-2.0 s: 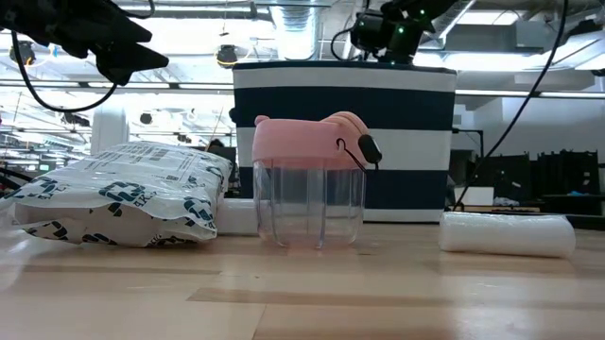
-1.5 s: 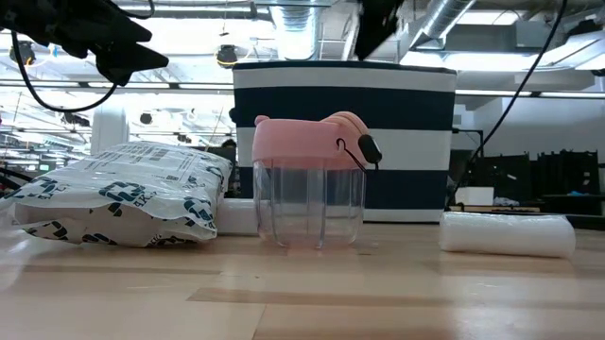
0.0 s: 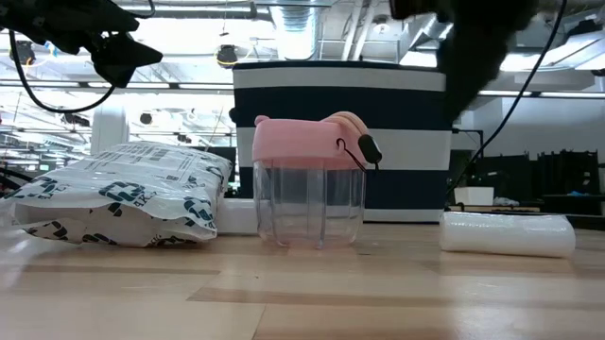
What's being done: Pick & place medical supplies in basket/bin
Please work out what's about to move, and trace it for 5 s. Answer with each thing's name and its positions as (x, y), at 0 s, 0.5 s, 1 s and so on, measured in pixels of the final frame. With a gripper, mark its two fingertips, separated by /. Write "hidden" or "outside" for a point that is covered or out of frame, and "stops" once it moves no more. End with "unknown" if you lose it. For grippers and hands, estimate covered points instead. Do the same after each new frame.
white wrapped gauze roll: (507, 234) (507, 234) (512, 235) (488, 221) (480, 119) (383, 32) (320, 3) hidden hidden hidden hidden
robot's right gripper: (455, 103)/(449, 124) (497, 161)/(484, 178) (525, 294)/(503, 276) (475, 248)/(472, 245) (471, 131)/(466, 138) (363, 33)/(363, 37) (295, 14)/(297, 16) (287, 105)/(289, 106) (292, 140)/(293, 140) (294, 140)/(299, 142) (303, 116)/(311, 118)

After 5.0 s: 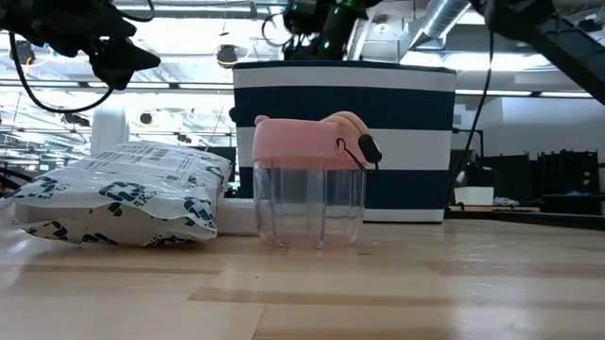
robot's right gripper: (303, 116)/(311, 118) (332, 30)/(341, 37) outside outside/(306, 4) (295, 47)/(297, 70) (276, 42)/(285, 68) (285, 83)/(297, 97) (299, 89)/(313, 113) (287, 103)/(303, 129) (285, 109)/(305, 135) (286, 113)/(305, 141)

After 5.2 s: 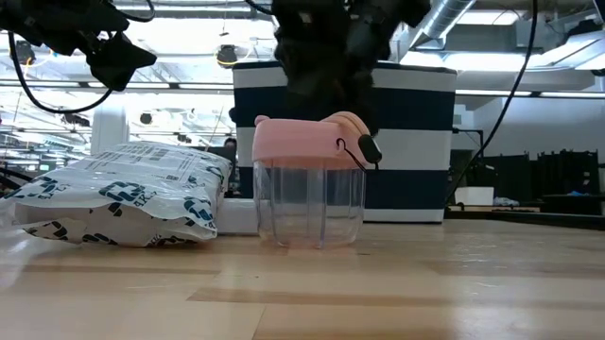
clear bottle with pink lid and strap: (310, 180) (310, 180) (310, 180) (310, 180) (310, 180) (302, 176) (333, 141) (326, 73) (365, 16) hidden hidden
robot's left gripper: (153, 57)/(128, 27) (152, 60)/(127, 31) (152, 60)/(127, 31) (152, 61)/(127, 32) (150, 66)/(125, 39) (150, 65)/(125, 38) (150, 66)/(125, 38) (150, 66)/(125, 38) (149, 69)/(124, 42) (159, 76)/(145, 53) (168, 74)/(163, 53)
robot's right gripper: (280, 128)/(301, 156) (267, 130)/(288, 158) (277, 145)/(281, 150) (292, 136)/(292, 136) (290, 53)/(290, 53) outside outside outside outside outside (353, 2)/(353, 2)

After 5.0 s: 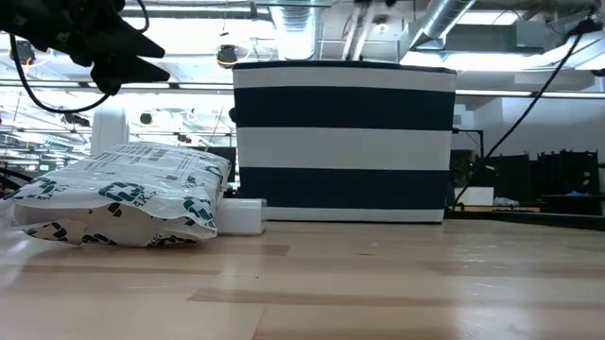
robot's left gripper: (168, 74)/(163, 53) (168, 75)/(165, 56) (168, 75)/(165, 56) (167, 73)/(161, 53) (151, 74)/(133, 43) (143, 76)/(121, 42) (143, 101)/(133, 66) (133, 71)/(123, 20) (123, 68)/(104, 15) (137, 85)/(120, 38) (171, 69)/(159, 29)
robot's right gripper: (353, 2)/(353, 2) (346, 70)/(346, 70) (331, 73)/(332, 79) (299, 39)/(299, 44) (288, 0)/(305, 11) (296, 45)/(319, 56) (254, 51)/(279, 67) (227, 67)/(260, 91) (217, 84)/(240, 103) (220, 79)/(245, 99) (236, 88)/(238, 89)

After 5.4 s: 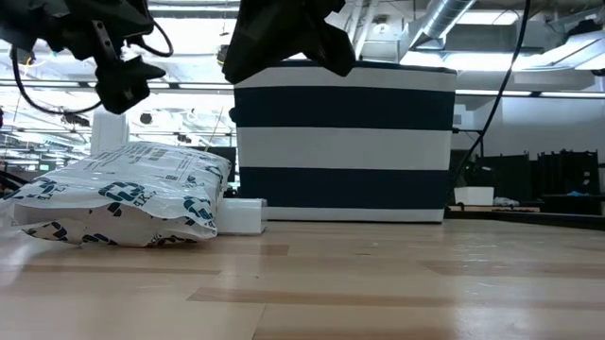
robot's left gripper: (162, 70)/(148, 27) (164, 116)/(149, 85) (184, 121)/(167, 90) (172, 123)/(154, 92) (168, 120)/(152, 85) (170, 123)/(156, 91) (173, 123)/(156, 94) (168, 147)/(156, 113) (183, 156)/(169, 125) (185, 158)/(170, 129) (178, 167)/(162, 140)
robot's right gripper: (230, 78)/(230, 78) (232, 77)/(232, 77) (190, 113)/(190, 113) (312, 165)/(312, 165) (114, 263)/(114, 263) (101, 256)/(101, 256) (113, 249)/(113, 249) (112, 249)/(112, 249) (111, 249)/(111, 249) (114, 250)/(114, 250) (112, 255)/(112, 255)

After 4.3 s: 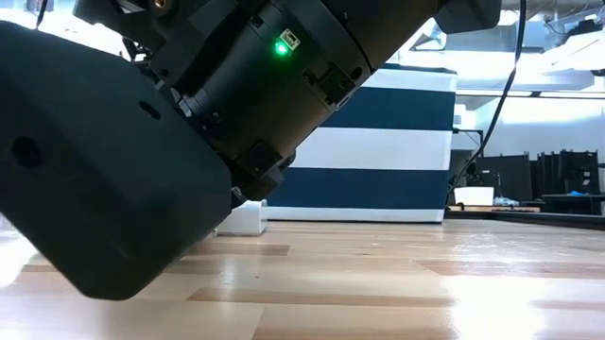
robot's left gripper: (184, 157)/(169, 127) (185, 159)/(170, 131) (186, 165)/(168, 135) (184, 162)/(165, 128) (166, 190)/(140, 156) (160, 174)/(147, 157) (154, 151)/(143, 135) (157, 102)/(146, 82) (200, 31)/(193, 14) outside (274, 42)/(279, 42)
robot's right gripper: (114, 250)/(114, 250) (112, 254)/(112, 254) (113, 255)/(113, 255) (113, 246)/(113, 246) (115, 246)/(115, 246) (116, 246)/(116, 246) (114, 248)/(114, 248) (106, 239)/(106, 239) (380, 186)/(380, 186) (444, 174)/(444, 174) (427, 193)/(427, 193)

